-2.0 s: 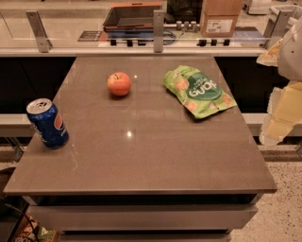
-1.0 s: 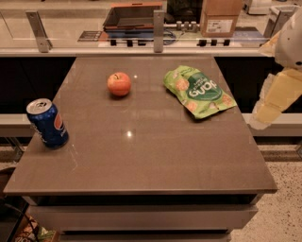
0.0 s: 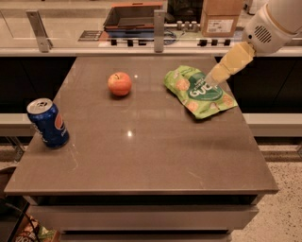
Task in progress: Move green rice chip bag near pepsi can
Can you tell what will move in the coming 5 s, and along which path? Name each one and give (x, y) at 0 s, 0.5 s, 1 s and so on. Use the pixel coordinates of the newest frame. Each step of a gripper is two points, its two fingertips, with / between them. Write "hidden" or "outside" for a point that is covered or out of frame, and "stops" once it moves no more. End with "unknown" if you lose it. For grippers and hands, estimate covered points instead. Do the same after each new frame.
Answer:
robot gripper: (209, 83)/(245, 43) (193, 73)/(242, 56) (182, 72)/(232, 59) (172, 75)/(222, 64) (168, 79)/(216, 71) (164, 84)/(211, 76) (160, 88)/(206, 79) (166, 90)/(198, 81) (168, 91)/(190, 83) stops

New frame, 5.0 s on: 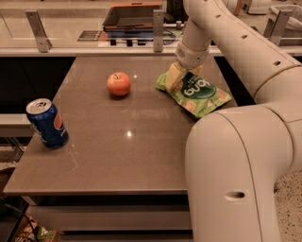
green rice chip bag: (193, 92) (195, 90) (198, 85) (193, 87) (187, 89) (173, 102) (158, 112) (143, 119) (130, 125) (127, 133) (126, 141)
robot gripper: (168, 91)/(188, 84) (170, 88)/(189, 81) (174, 81)/(194, 74) (168, 84)/(188, 77) (161, 86)/(182, 79) (147, 99)/(167, 91) (134, 111)/(153, 103) (120, 120)/(140, 111) (109, 129)/(129, 119) (106, 138)/(125, 127) (104, 147)/(123, 135)

